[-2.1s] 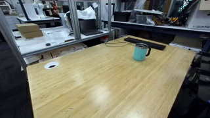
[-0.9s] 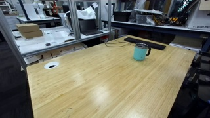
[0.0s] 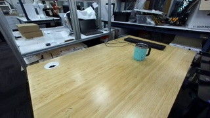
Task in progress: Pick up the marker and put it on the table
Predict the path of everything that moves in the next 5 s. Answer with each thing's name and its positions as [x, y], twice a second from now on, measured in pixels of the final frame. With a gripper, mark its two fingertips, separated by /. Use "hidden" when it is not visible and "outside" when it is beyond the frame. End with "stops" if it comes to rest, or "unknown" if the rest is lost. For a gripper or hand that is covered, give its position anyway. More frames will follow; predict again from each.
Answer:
black two-finger gripper: outside outside outside outside [147, 13]/[165, 13] [145, 21]/[160, 21] [141, 29]/[154, 29] [140, 35]/[149, 36] [140, 39]/[147, 40] [139, 42]/[146, 44] [137, 44]/[145, 46]

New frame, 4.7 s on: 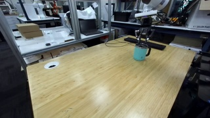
black and white marker: hidden hidden hidden hidden [139, 44] [142, 31] [146, 29] [148, 33] [147, 36] [148, 45] [148, 49]
black two-finger gripper: [138, 43]/[146, 45] [137, 45]/[145, 47] [136, 48]/[144, 49] [138, 49]/[142, 49] [138, 43]/[141, 43] [141, 28]/[143, 29] [145, 26]/[147, 26] [146, 31]/[148, 30] [144, 34]/[146, 35] [144, 44]/[146, 45] [144, 47]/[146, 49]

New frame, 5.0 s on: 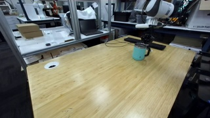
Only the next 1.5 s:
black two-finger gripper: [144, 47]/[146, 49] [141, 47]/[148, 50] [137, 36]/[147, 39] [138, 24]/[152, 26]

